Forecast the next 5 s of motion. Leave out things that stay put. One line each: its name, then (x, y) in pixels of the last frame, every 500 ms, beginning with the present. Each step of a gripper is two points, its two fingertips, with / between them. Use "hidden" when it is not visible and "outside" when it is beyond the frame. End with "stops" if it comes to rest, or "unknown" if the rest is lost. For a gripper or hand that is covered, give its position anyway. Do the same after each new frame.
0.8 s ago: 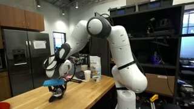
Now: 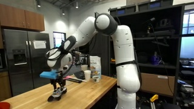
gripper: (62, 91)/(56, 90) (62, 89)/(57, 88) (62, 90)/(55, 88) (62, 92)/(55, 90) (64, 92)/(56, 90) (64, 91)/(56, 90) (65, 88)/(57, 87) (65, 88)/(56, 86) (63, 90)/(55, 88) (63, 93)/(54, 91) (61, 95)/(55, 94)

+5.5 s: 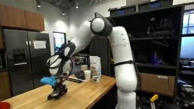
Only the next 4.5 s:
gripper: (62, 95)/(57, 93) (61, 96)/(57, 94) (61, 96)/(58, 93) (63, 96)/(59, 92) (64, 96)/(60, 92) (63, 93)/(59, 89) (63, 86)/(59, 82) (64, 84)/(60, 80) (70, 84)/(65, 80) (76, 84)/(72, 79)

